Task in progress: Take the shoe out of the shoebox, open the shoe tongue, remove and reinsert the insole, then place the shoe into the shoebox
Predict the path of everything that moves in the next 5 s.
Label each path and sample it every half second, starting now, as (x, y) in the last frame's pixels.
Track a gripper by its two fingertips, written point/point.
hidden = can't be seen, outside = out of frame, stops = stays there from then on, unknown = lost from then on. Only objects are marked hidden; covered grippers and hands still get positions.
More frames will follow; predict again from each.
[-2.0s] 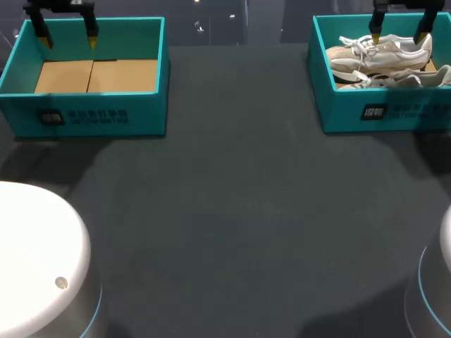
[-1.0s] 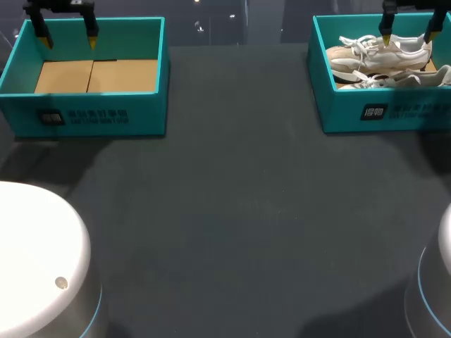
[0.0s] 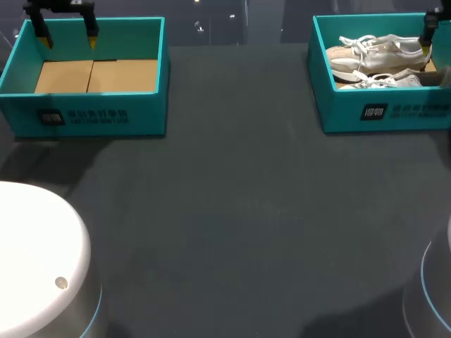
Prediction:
white sneaker: (397, 87) (397, 87) (397, 87) (397, 87) (397, 87) (397, 87) (396, 87) (395, 85) (394, 83) (395, 75) (398, 60)
robot's right gripper: (425, 57)/outside (435, 66)/outside (431, 71)/outside (432, 76)/outside (434, 80)/outside (433, 85)/outside (435, 90)/outside (433, 94)/outside (438, 95)/(446, 95) (445, 84)/(450, 85) (450, 68)/outside

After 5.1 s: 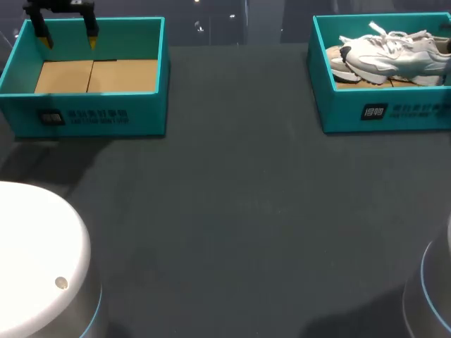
white sneaker: (399, 57) (402, 33) (403, 28) (390, 58) (368, 92) (357, 109) (330, 157) (301, 188) (278, 203) (264, 210) (253, 215)
robot's right gripper: outside outside outside outside (443, 81)/(450, 81) (437, 94)/(444, 94) (407, 154)/(413, 154) (377, 190)/(383, 190) (351, 196)/(357, 197) (332, 209)/(338, 209) (323, 211)/(329, 211)

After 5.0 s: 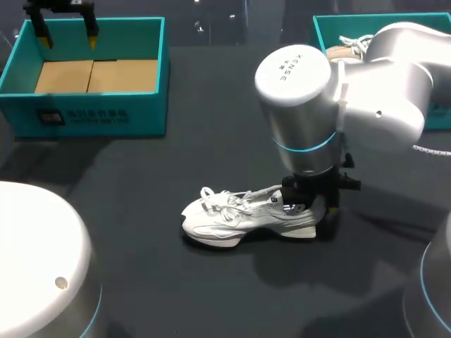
robot's right gripper: (323, 211)/(329, 211) (322, 210)/(327, 210) (318, 211)/(331, 211) (305, 196)/(345, 196) (325, 187)/(369, 178) (342, 185)/(379, 166) (353, 184)/(372, 163) (376, 185)/(370, 163) (385, 188)/(371, 159) (387, 194)/(377, 161) (388, 208)/(382, 177)

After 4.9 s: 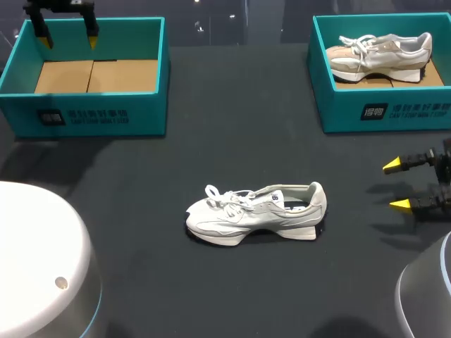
robot's right gripper: (390, 207)/(383, 175) (383, 213)/(378, 182) (365, 226)/(363, 194) (343, 230)/(345, 199) (325, 231)/(328, 200) (316, 231)/(318, 200) (308, 232)/(308, 201) (300, 232)/(300, 201) (294, 233)/(294, 202) stops

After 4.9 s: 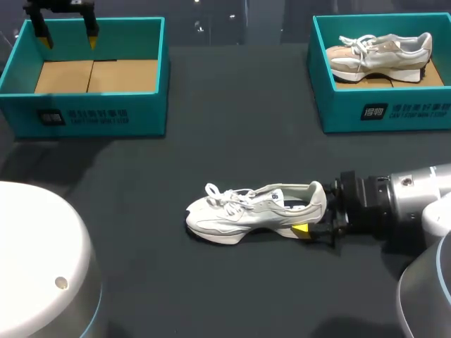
robot's left gripper: (54, 47)/(91, 47) (54, 47)/(91, 47) (62, 50)/(100, 47) (105, 64)/(146, 64) (143, 82)/(185, 82) (147, 85)/(189, 85) (188, 131)/(232, 130) (218, 149)/(262, 151) (232, 163)/(275, 165) (247, 178)/(288, 180) (254, 190)/(293, 193)

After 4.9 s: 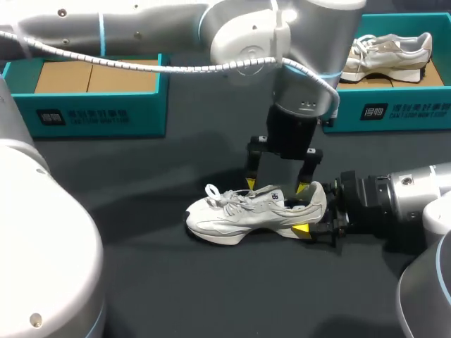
robot's left gripper: (254, 188)/(294, 191) (256, 196)/(289, 201) (253, 202)/(279, 209) (256, 201)/(271, 206) (259, 198)/(261, 198) (238, 195)/(239, 195) (207, 201)/(208, 201) (191, 212)/(198, 212) (179, 198)/(199, 199) (206, 165)/(229, 170) (229, 157)/(229, 157)

